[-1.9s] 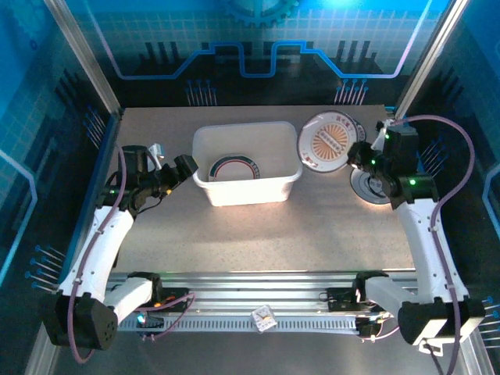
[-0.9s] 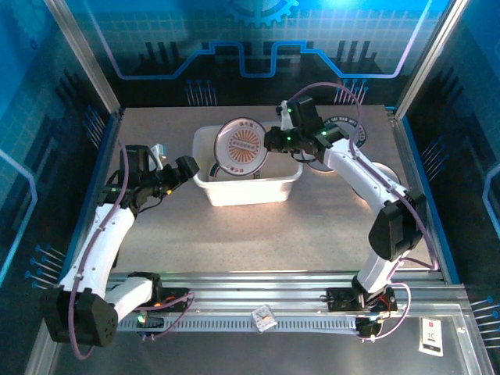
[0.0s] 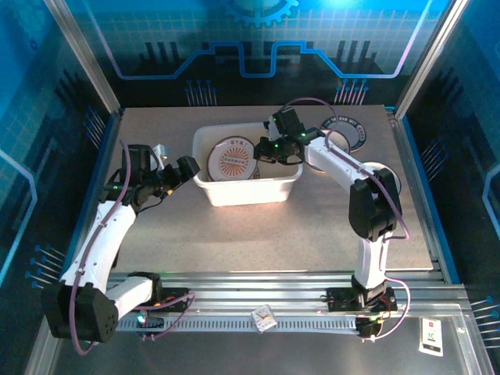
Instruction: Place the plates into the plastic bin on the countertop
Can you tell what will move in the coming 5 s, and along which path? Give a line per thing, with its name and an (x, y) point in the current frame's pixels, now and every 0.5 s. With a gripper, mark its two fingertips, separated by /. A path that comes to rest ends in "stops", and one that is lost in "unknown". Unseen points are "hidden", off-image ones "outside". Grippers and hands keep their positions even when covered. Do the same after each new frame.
orange sunburst plate: (234, 161) (234, 167) (235, 172) stops
robot's right gripper: (254, 157)/(255, 157) (253, 164)/(254, 165) (249, 164)/(260, 167) (248, 160)/(266, 163) (253, 152)/(272, 154) (287, 141)/(306, 145) (353, 170)/(366, 184) (374, 191)/(380, 207) (374, 193)/(378, 208) (375, 191)/(377, 204) (375, 196)/(376, 202)

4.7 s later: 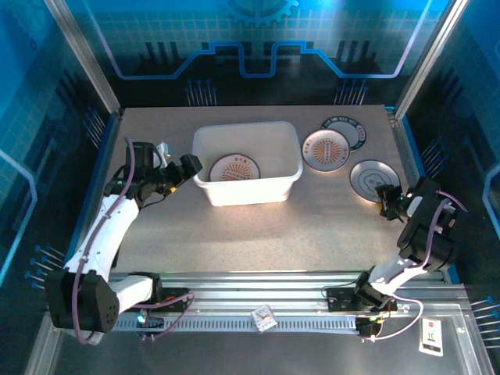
white plate with dark emblem: (375, 181) (373, 180) (372, 178) (370, 170) (350, 152) (302, 129) (271, 135) (244, 149) (229, 160) (231, 166) (233, 170)
robot's right gripper: (375, 192)/(377, 203) (375, 198)/(376, 201) (376, 197)/(377, 198) (379, 192)/(379, 192) (363, 172)/(363, 173) (325, 147)/(326, 147) (269, 142)/(269, 142) (250, 156)/(251, 156) (249, 165)/(250, 165) (250, 171)/(251, 172) (249, 172)/(255, 175)

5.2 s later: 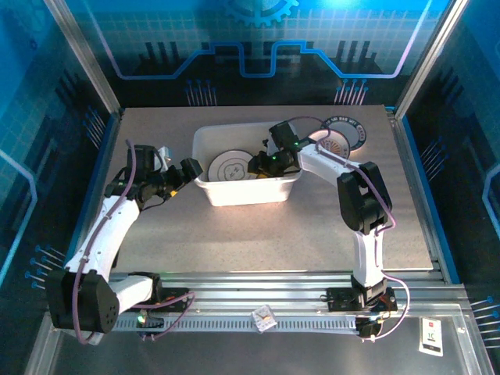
robot's right gripper: (249, 173)/(257, 176) (249, 173)/(261, 178) (251, 170)/(265, 175) (255, 157)/(273, 160) (289, 149)/(307, 152) (335, 170)/(350, 179) (329, 175)/(342, 183) (325, 173)/(337, 181) (326, 171)/(337, 179) (332, 166)/(342, 174) (333, 162)/(341, 169)

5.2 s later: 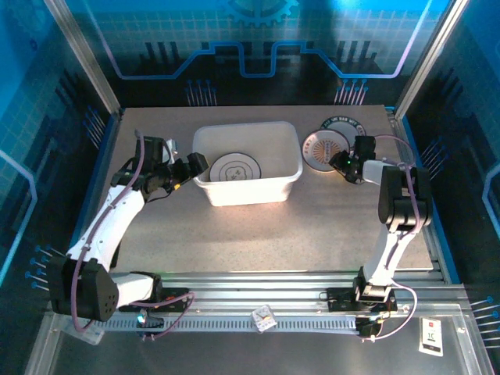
orange sunburst plate: (326, 150) (329, 145) (333, 139) (319, 138) (280, 142) (240, 147) (240, 155) (240, 164) (240, 170) (238, 171) (234, 172)
robot's right gripper: (333, 162)/(340, 169) (336, 160)/(338, 162) (343, 157)/(344, 157) (351, 145)/(351, 146) (325, 128)/(325, 129) (263, 147)/(263, 147) (258, 158)/(258, 158) (257, 167)/(258, 167) (254, 169)/(261, 170) (250, 167)/(264, 169) (246, 169)/(264, 169)

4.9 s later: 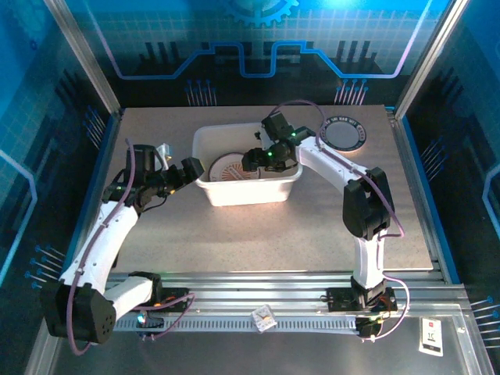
plate with green lettered rim: (343, 134) (343, 134) (343, 134) (343, 134) (343, 134) (343, 133) (342, 133) (341, 133) (339, 134) (339, 137) (332, 127)
robot's right gripper: (246, 169)/(263, 169) (251, 161)/(270, 160) (297, 138)/(315, 142) (331, 148)/(346, 157) (340, 152)/(351, 164) (345, 146)/(351, 160) (345, 141)/(348, 153) (345, 145)/(347, 150) (345, 148)/(345, 149) (347, 152)/(348, 152) (353, 145)/(354, 146)

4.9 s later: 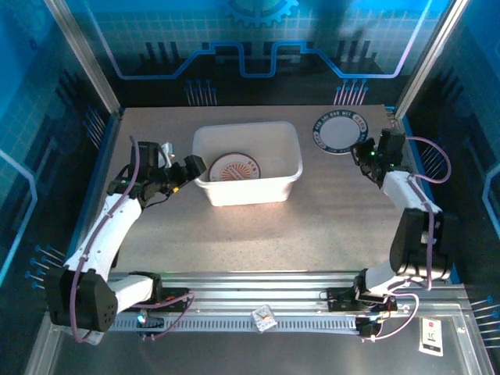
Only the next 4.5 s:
plate with green lettered rim: (341, 131) (295, 109) (242, 149) (237, 162) (237, 170) stops
robot's left gripper: (184, 180)/(204, 167) (184, 180)/(204, 167) (183, 178)/(203, 166) (183, 179)/(203, 166) (183, 180)/(203, 167) (185, 182)/(205, 169) (185, 176)/(205, 163) (184, 173)/(205, 162) (185, 170)/(207, 162) (203, 175)/(222, 171)
robot's right gripper: (352, 148)/(352, 149) (319, 123)/(319, 123) (267, 151)/(268, 151) (259, 162)/(259, 162) (256, 168)/(262, 169) (254, 168)/(266, 170) (252, 169)/(266, 170) (252, 159)/(271, 159) (269, 149)/(291, 149) (313, 140)/(334, 147)

